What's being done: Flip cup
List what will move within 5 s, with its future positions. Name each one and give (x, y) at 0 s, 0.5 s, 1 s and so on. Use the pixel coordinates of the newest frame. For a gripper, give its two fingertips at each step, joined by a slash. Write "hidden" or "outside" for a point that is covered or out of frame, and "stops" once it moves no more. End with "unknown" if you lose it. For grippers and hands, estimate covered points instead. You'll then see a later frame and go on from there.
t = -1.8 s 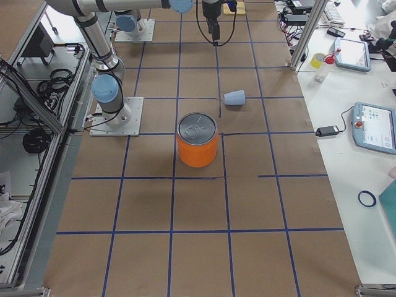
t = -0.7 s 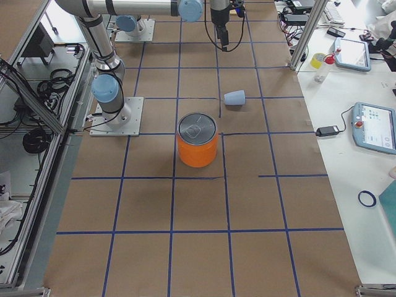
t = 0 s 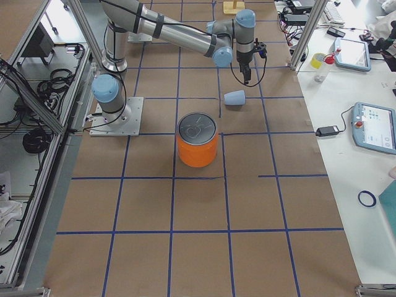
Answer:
light blue cup: (235, 98) (235, 98) (235, 98) (235, 98) (236, 95) (235, 88) (230, 74) (225, 59) (222, 55) (221, 56) (220, 57)
robot's right gripper: (242, 72)/(246, 84) (241, 84)/(244, 95) (240, 90)/(243, 101) (239, 94)/(241, 105) (239, 96)/(241, 106) (242, 81)/(246, 90) (233, 57)/(239, 64) (224, 49)/(232, 55) (220, 51)/(231, 53) (216, 54)/(227, 53) (213, 56)/(225, 55)

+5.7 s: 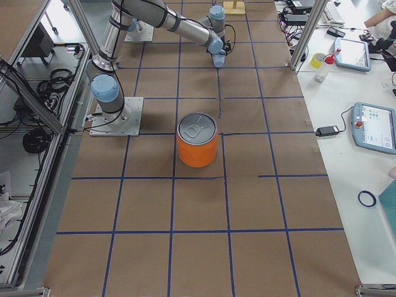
light blue cup: (218, 58) (219, 58) (219, 57) (219, 57) (219, 57) (219, 57) (220, 56) (222, 53) (226, 45) (232, 28) (236, 20)
robot's left gripper: outside outside outside (214, 12)/(218, 17) (222, 31)/(225, 33) (220, 45)/(223, 46) (218, 51)/(221, 52) (220, 53)/(222, 53) (230, 44)/(230, 44) (236, 29)/(236, 29) (238, 18)/(238, 19)
robot's right gripper: (212, 57)/(226, 56) (214, 52)/(228, 52) (215, 50)/(230, 54) (212, 43)/(224, 53) (212, 37)/(220, 48) (215, 31)/(222, 42) (216, 30)/(222, 41) stops

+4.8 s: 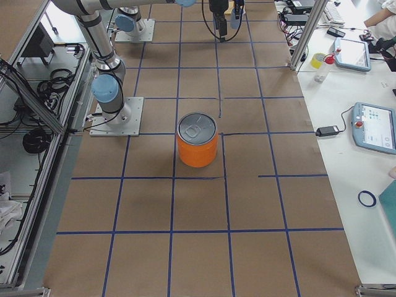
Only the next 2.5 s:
robot's left gripper: (238, 19)/(238, 20) (240, 21)/(240, 21) (240, 23)/(240, 24) (237, 17)/(237, 23) outside/(225, 1) outside

